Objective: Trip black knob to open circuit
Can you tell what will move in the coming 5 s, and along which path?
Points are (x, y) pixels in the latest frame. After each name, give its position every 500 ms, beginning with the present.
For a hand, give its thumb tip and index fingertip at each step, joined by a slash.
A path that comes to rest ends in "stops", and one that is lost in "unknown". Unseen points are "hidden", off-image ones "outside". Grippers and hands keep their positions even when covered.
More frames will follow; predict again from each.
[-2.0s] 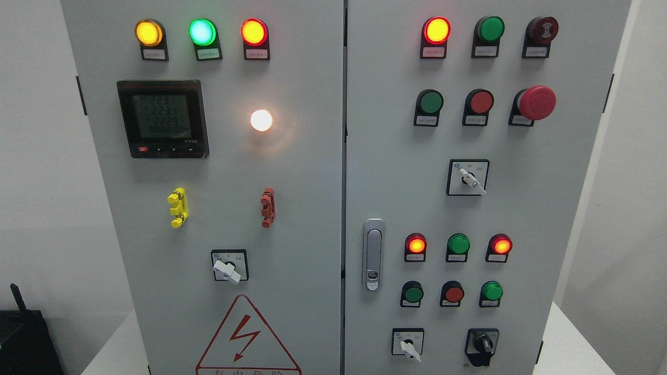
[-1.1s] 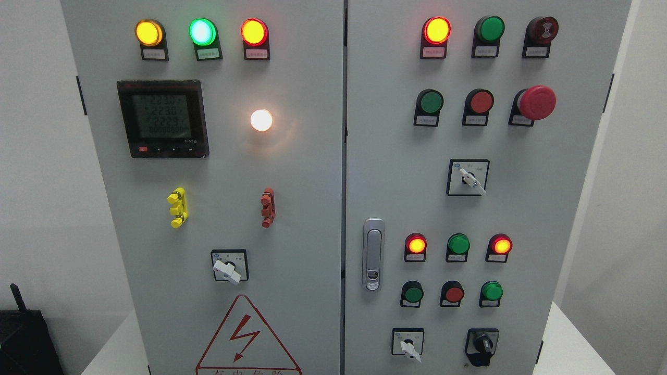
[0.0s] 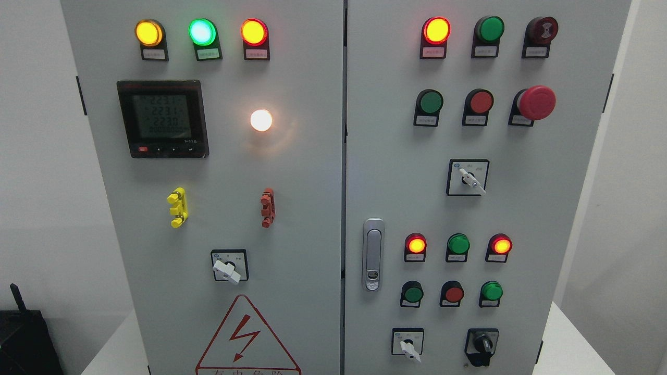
right robot hand: outside outside outside outside outside outside outside (507, 374)/(516, 372) (498, 374)/(505, 366) (491, 374)/(497, 363) (488, 374)/(495, 362)

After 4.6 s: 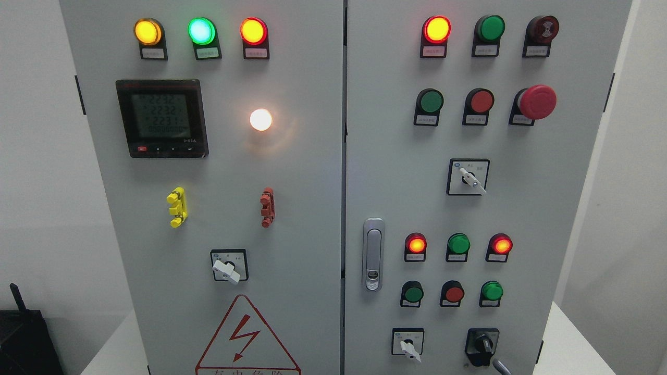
right robot hand: (490, 374)/(496, 363) (488, 374)/(494, 362) (486, 374)/(493, 361) (486, 374)/(492, 360) (486, 374)/(492, 360) (485, 374)/(491, 360) (481, 374)/(487, 361) (478, 374)/(485, 361) stops

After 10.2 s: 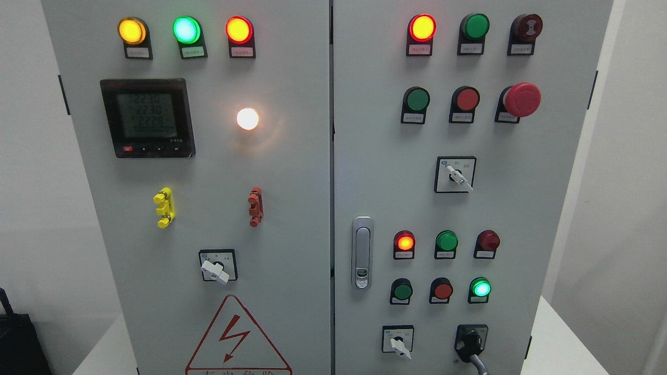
right robot hand: (467, 374)/(473, 357) (467, 374)/(473, 357) (467, 374)/(473, 357) (467, 374)/(474, 357) (469, 374)/(475, 358) (469, 374)/(475, 359) (472, 374)/(479, 359) (478, 374)/(484, 359) (481, 374)/(487, 359) (483, 374)/(489, 360) (485, 374)/(491, 364)

